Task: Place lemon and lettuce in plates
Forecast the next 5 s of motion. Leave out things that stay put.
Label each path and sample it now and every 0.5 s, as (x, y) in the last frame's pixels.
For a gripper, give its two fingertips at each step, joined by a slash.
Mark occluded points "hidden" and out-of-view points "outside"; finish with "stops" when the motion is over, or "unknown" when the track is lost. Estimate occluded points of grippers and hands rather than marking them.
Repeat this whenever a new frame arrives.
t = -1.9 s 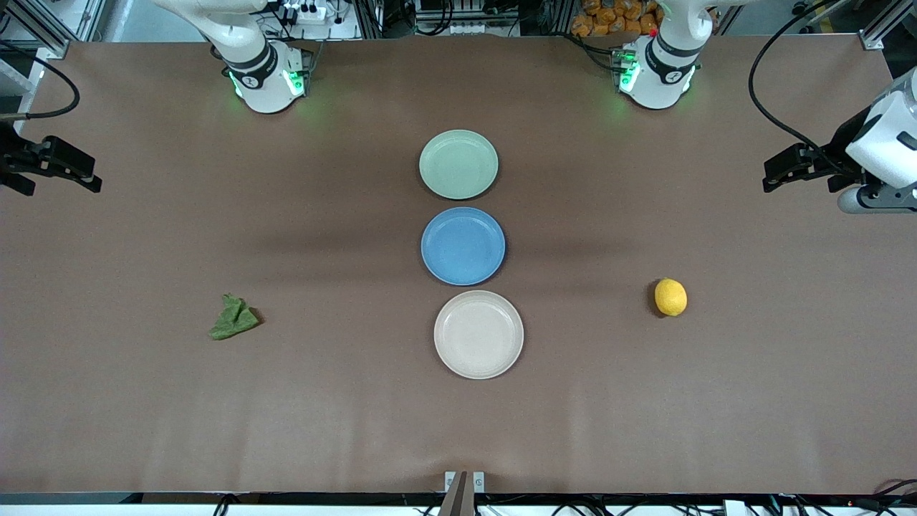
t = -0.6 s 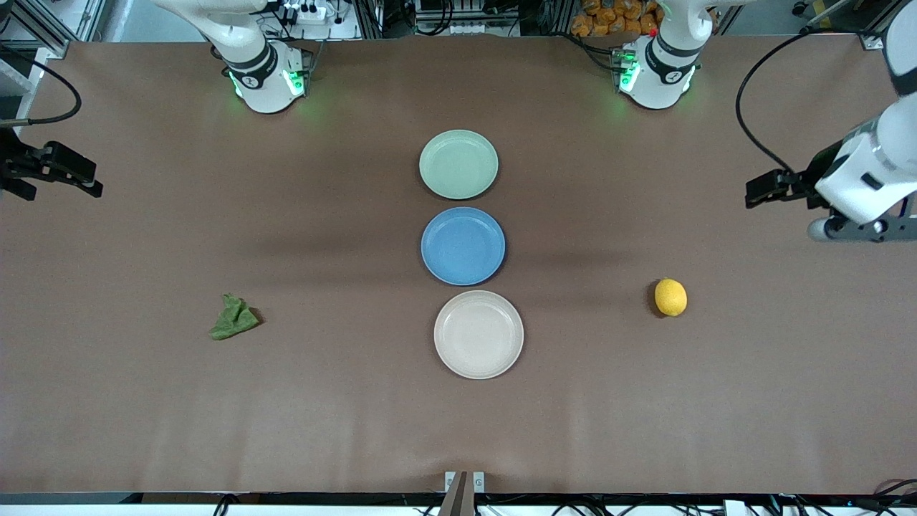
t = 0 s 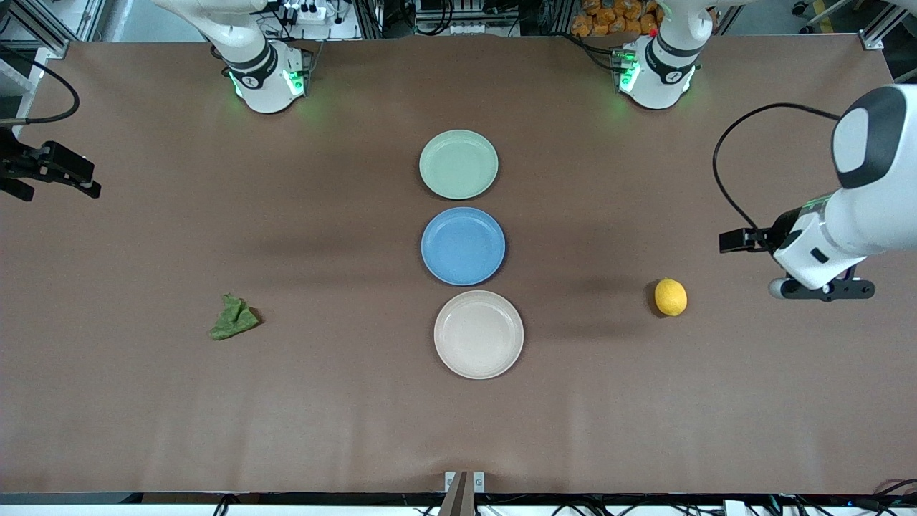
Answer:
robot's left gripper: (721, 250)/(771, 249) (696, 280)/(740, 279) (676, 291)/(717, 288) (655, 301)/(694, 298) (647, 307)/(685, 305) (643, 308)/(680, 306) (645, 309)/(680, 306) (649, 310)/(675, 308) (654, 309)/(675, 307) (660, 310)/(681, 309) (657, 323)/(680, 322)
robot's right gripper: (36, 196)/(97, 193) (32, 196)/(94, 193) (69, 214)/(124, 211) (96, 246)/(144, 253) (140, 268)/(178, 285) (194, 285)/(227, 304) (204, 299)/(235, 316) (214, 305)/(244, 323) (226, 311)/(254, 329) (229, 310)/(257, 329) (236, 316)/(248, 324)

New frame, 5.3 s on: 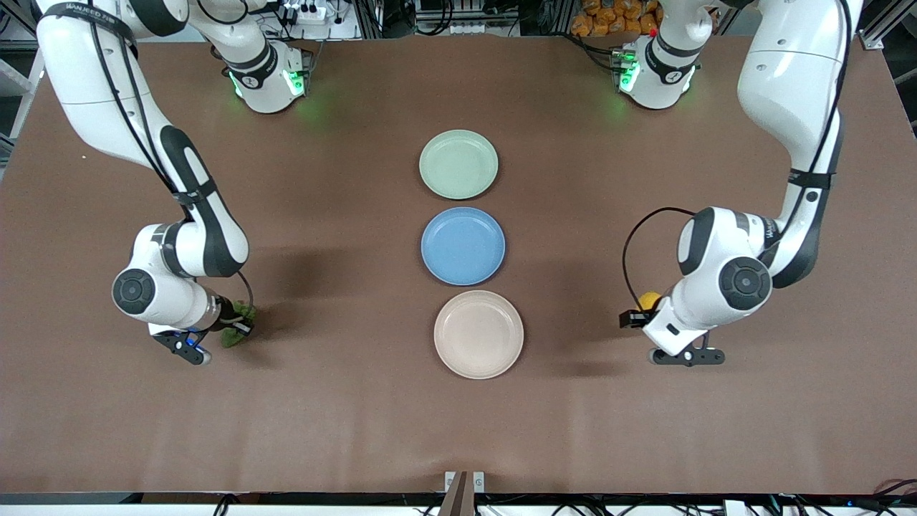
yellow lemon: (652, 308) (604, 306) (556, 311) (515, 318) (499, 323) (493, 325) (486, 327) stops
green lettuce leaf: (235, 324) (249, 317) (281, 298) (335, 266) (375, 231) (409, 197) (442, 163) (457, 165) (458, 173) stops
robot's left gripper: (631, 326)/(655, 326) (585, 325)/(608, 323) (537, 330)/(560, 327) (494, 336)/(516, 332) (478, 339)/(500, 336) (466, 335)/(486, 333) (469, 339)/(489, 337) (463, 338)/(498, 334) (462, 338)/(498, 334) (478, 331)/(517, 325) (522, 327)/(563, 320)
robot's right gripper: (245, 322)/(248, 323) (257, 306)/(260, 308) (292, 289)/(296, 291) (346, 256)/(350, 258) (386, 224)/(389, 226) (416, 193)/(420, 195) (449, 149)/(453, 152) (448, 137)/(464, 148) (436, 143)/(466, 165) (397, 190)/(429, 211) (324, 240)/(359, 260)

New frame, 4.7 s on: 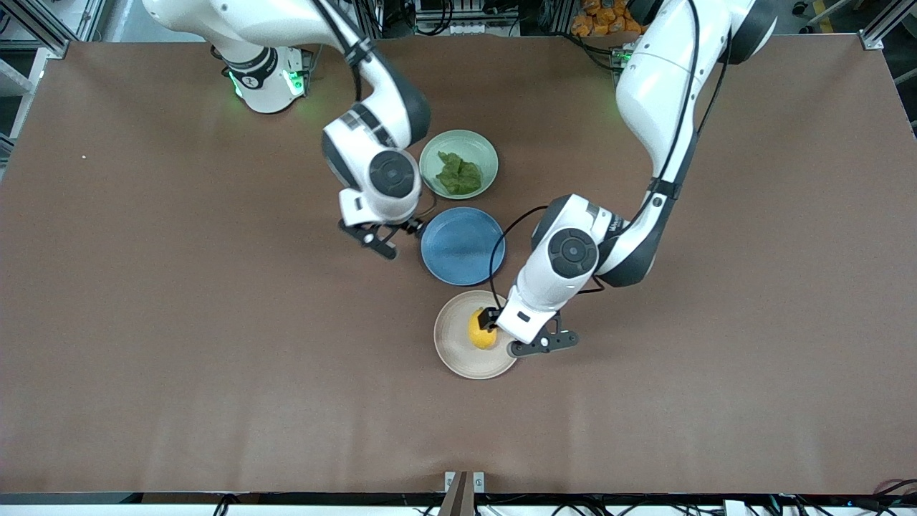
robot's left gripper: (489, 328)/(528, 321) (547, 328)/(588, 322) (628, 330)/(670, 327) (674, 323)/(717, 320) (685, 323)/(729, 320) (707, 301)/(754, 297) (732, 240)/(782, 236) (762, 206)/(816, 200) (762, 201)/(818, 197) stops
robot's right gripper: (376, 207)/(409, 228) (293, 254)/(328, 274) (226, 274)/(263, 290) (201, 277)/(241, 288) (196, 246)/(238, 252) (192, 231)/(236, 234) (158, 229)/(207, 228) (120, 199)/(176, 196) (89, 179)/(151, 175) stops

